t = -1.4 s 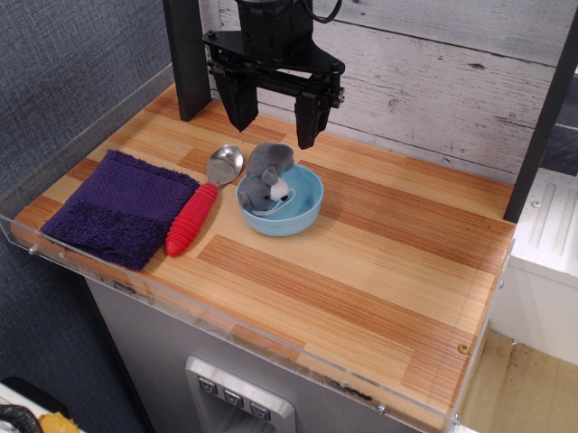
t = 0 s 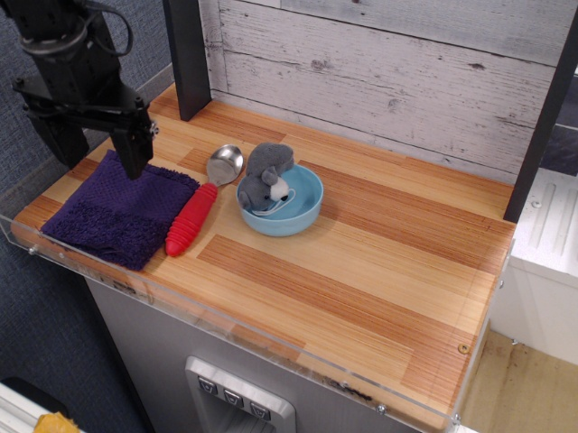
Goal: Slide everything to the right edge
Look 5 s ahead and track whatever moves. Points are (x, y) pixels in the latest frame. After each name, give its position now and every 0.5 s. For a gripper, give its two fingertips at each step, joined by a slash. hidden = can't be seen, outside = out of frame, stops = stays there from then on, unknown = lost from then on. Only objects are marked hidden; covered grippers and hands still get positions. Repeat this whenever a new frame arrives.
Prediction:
purple towel: (120, 210) (121, 211) (121, 212) (129, 205) (136, 198) (213, 223) (272, 245) (294, 262) (274, 263) stops
red-handled spoon: (203, 199) (204, 200) (204, 200) (208, 200) (212, 199) (295, 238) (356, 266) (374, 275) stops
light blue bowl: (280, 200) (280, 200) (280, 200) (280, 200) (280, 200) (347, 258) (396, 300) (419, 314) (424, 317) stops
grey plush mouse: (265, 177) (265, 177) (265, 177) (265, 177) (265, 177) (346, 251) (406, 303) (427, 319) (432, 322) stops
black robot gripper: (73, 168)/(135, 178) (85, 193)/(144, 204) (97, 217)/(153, 231) (107, 212)/(163, 226) (118, 207)/(173, 220) (194, 230)/(250, 251) (253, 250)/(309, 276) (274, 263)/(330, 293) (249, 256)/(308, 281) (231, 211)/(292, 230) (200, 156)/(265, 174)

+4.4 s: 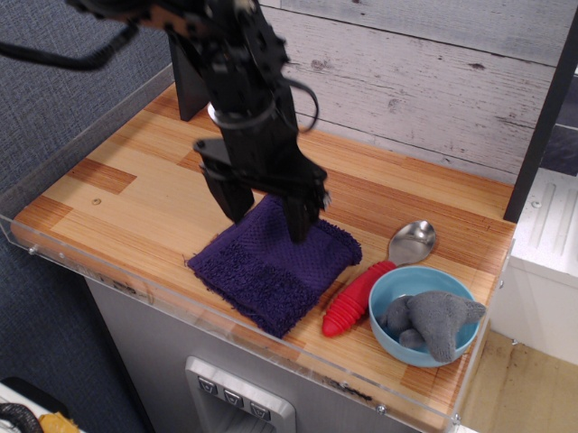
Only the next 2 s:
black robot gripper: (237, 222)/(298, 242) (206, 167)/(270, 185) (188, 134)/(254, 152) stops

